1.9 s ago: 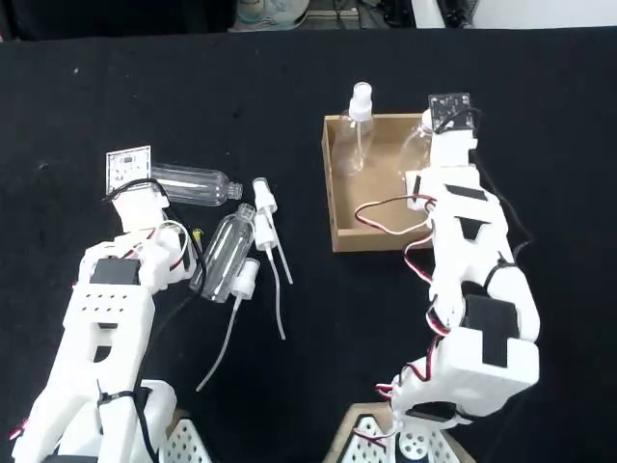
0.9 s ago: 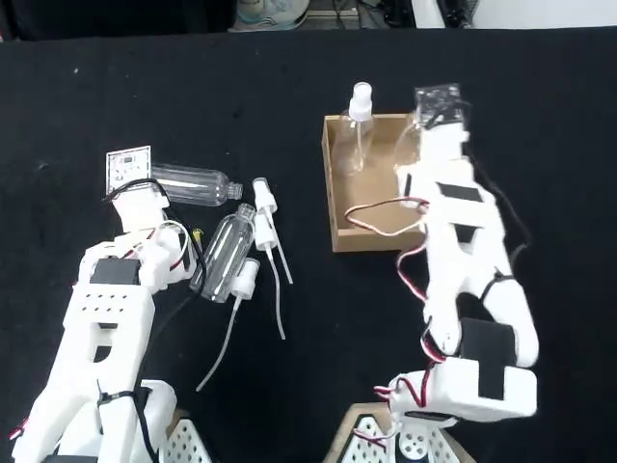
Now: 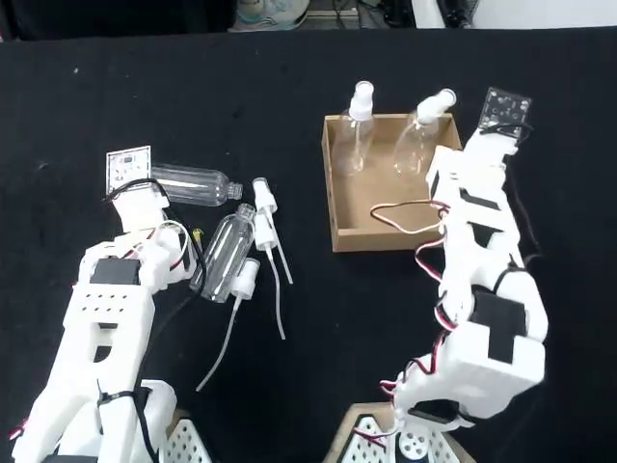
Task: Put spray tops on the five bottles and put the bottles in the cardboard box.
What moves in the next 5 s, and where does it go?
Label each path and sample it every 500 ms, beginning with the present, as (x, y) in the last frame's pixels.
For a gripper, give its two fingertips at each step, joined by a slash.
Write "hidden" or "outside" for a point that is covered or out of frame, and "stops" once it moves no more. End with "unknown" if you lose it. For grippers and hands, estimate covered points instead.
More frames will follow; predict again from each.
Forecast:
clear bottle with spray top: (419, 136) (402, 132) (388, 129) stops
right gripper: (439, 154)/(453, 159) (420, 153)/(435, 158) (406, 153)/(421, 157) (410, 157)/(426, 160) (404, 165)/(419, 168) (380, 175)/(396, 176) (376, 176)/(392, 176) (373, 171)/(389, 171) (370, 164)/(385, 164) (371, 162)/(386, 162) (386, 166)/(401, 166)

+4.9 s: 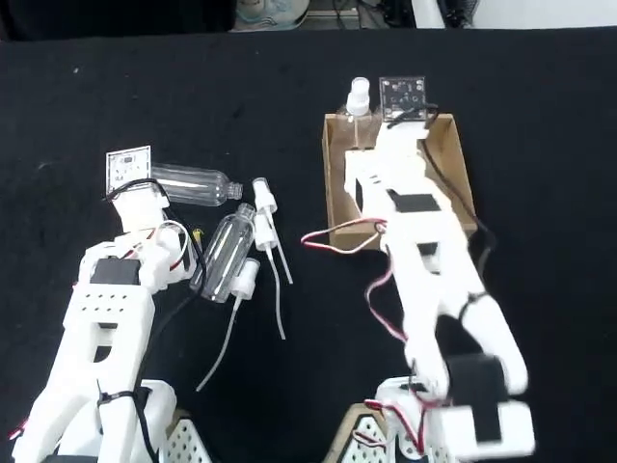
clear plastic bottle: (224, 255) (224, 255) (224, 255) (224, 255) (224, 255) (223, 255) (221, 256) (227, 266) (234, 277) (237, 284) (247, 280)
white spray top with tube: (236, 303) (236, 303) (236, 303) (236, 303) (236, 303) (236, 303) (239, 304) (262, 309) (281, 309) (287, 305) (288, 303)
left gripper: (174, 237)/(198, 233) (174, 237)/(198, 233) (114, 227)/(137, 219) (83, 238)/(104, 227) (63, 253)/(81, 242) (46, 266)/(64, 254) stops
right gripper: (382, 164)/(397, 164) (402, 176)/(418, 175) (336, 207)/(356, 203) (288, 221)/(313, 220) (248, 230)/(281, 233) (214, 238)/(253, 245) (205, 245)/(246, 250) (207, 261)/(248, 256) (214, 274)/(250, 262) (218, 283)/(250, 269) (228, 278)/(260, 262)

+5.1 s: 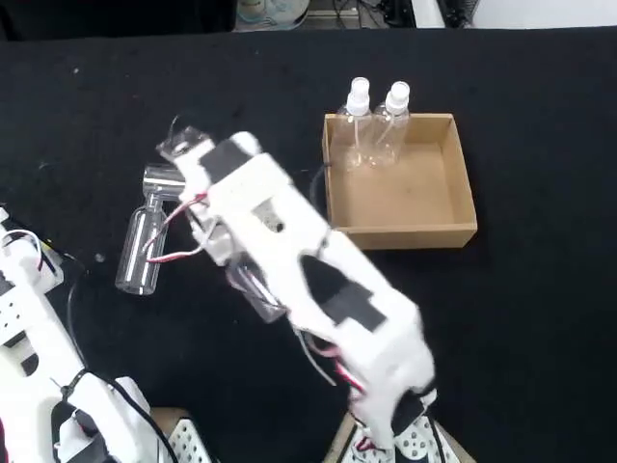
clear plastic bottle: (250, 279) (375, 258) hidden (560, 198) (554, 206) (553, 215) (560, 219) stops
left gripper: (46, 266)/(64, 254) (52, 262)/(74, 250) (137, 253)/(161, 248) (175, 252)/(200, 250) stops
right gripper: (230, 277)/(262, 260) (352, 249)/(391, 233) (478, 225)/(518, 231) (540, 190)/(580, 207) (540, 182)/(583, 201) (540, 188)/(590, 212) (548, 189)/(606, 219) (553, 188)/(612, 221) (555, 187)/(611, 221) (559, 182)/(611, 218) (561, 181)/(608, 215)

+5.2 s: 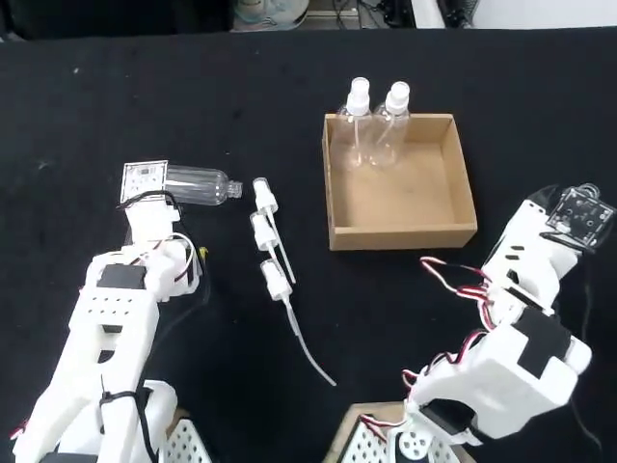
clear plastic bottle: (562, 221) (554, 215) (540, 211) (524, 208) (521, 207) (521, 207) (521, 207) (518, 206) (516, 206) (386, 215) (277, 227)
white spray top with tube: (269, 251) (269, 251) (269, 251) (269, 251) (269, 251) (257, 252) (246, 254) (241, 251) (236, 249) (178, 221) (118, 152)
white spray top with tube: (288, 303) (288, 303) (288, 303) (288, 303) (288, 303) (281, 307) (271, 311) stops
left gripper: (178, 254)/(203, 252) (178, 254)/(203, 252) (201, 252)/(229, 253) (230, 249)/(262, 254) (245, 236)/(292, 230) (236, 234)/(268, 223) (230, 230)/(256, 218) (228, 225)/(251, 217) (225, 220)/(245, 215) (167, 186)/(188, 180) (107, 126)/(133, 119)
right gripper: (558, 185)/(605, 216) (548, 180)/(590, 203) (528, 181)/(571, 198) (505, 183)/(550, 195) (500, 183)/(546, 194) (500, 183)/(546, 194) (500, 183)/(546, 194) (498, 183)/(543, 193) (495, 182)/(541, 192) (360, 204)/(405, 189) (246, 226)/(289, 194)

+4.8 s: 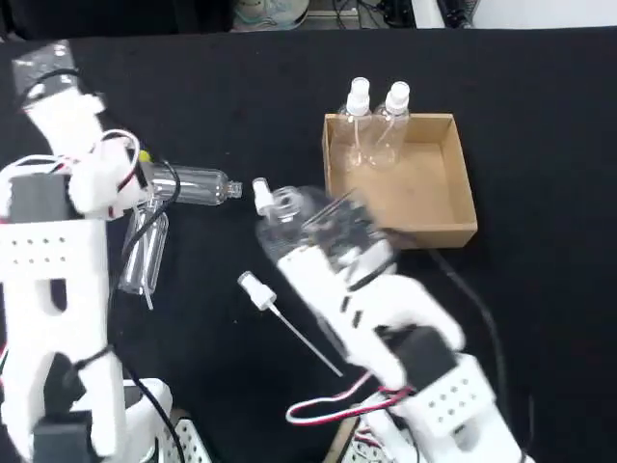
clear plastic bottle: (288, 222) (266, 233) (266, 236) (266, 236) (266, 236) (266, 236) (266, 236) (266, 236) (283, 230) (370, 194) (445, 156)
white spray top with tube: (136, 201) (123, 99) (224, 78) (250, 91) (249, 131) hidden hidden (263, 214) (281, 205) (374, 158) (460, 114)
left gripper: (123, 161)/(146, 154) (113, 85)/(145, 78) (208, 60)/(252, 59) (237, 75)/(276, 77) (235, 119)/(272, 121) (233, 147)/(274, 147) (226, 162)/(271, 160) (209, 171)/(253, 168) (177, 171)/(220, 166) (125, 222)/(147, 220) (138, 244)/(157, 241)
right gripper: (258, 221)/(304, 187) (233, 231)/(274, 202) (234, 235)/(275, 207) (234, 235)/(275, 207) (234, 235)/(275, 207) (234, 235)/(275, 207) (234, 235)/(275, 207) (234, 235)/(275, 207) (251, 228)/(294, 202) (341, 183)/(390, 172) (423, 128)/(469, 134)

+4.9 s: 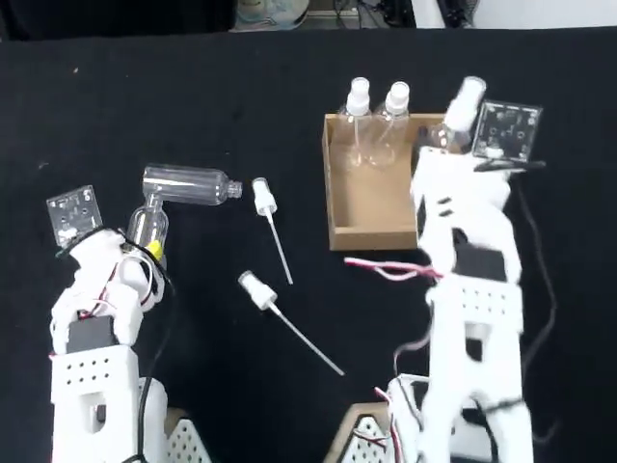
clear plastic bottle: (445, 156) (444, 157) (442, 157) (439, 150) (437, 141) (435, 134) (438, 134) stops
white spray top with tube: (461, 113) (459, 117) (457, 121) (455, 114) (453, 104) (452, 96) (455, 96) (457, 96) (459, 96) stops
right gripper: (422, 128)/(469, 134) (424, 127)/(467, 135) (425, 127)/(465, 136) (423, 121)/(463, 130) (421, 114)/(461, 122) (419, 108)/(460, 116) (418, 107)/(464, 116) (418, 109)/(463, 117) (417, 110)/(463, 119) (419, 119)/(460, 126) (420, 121)/(460, 128)

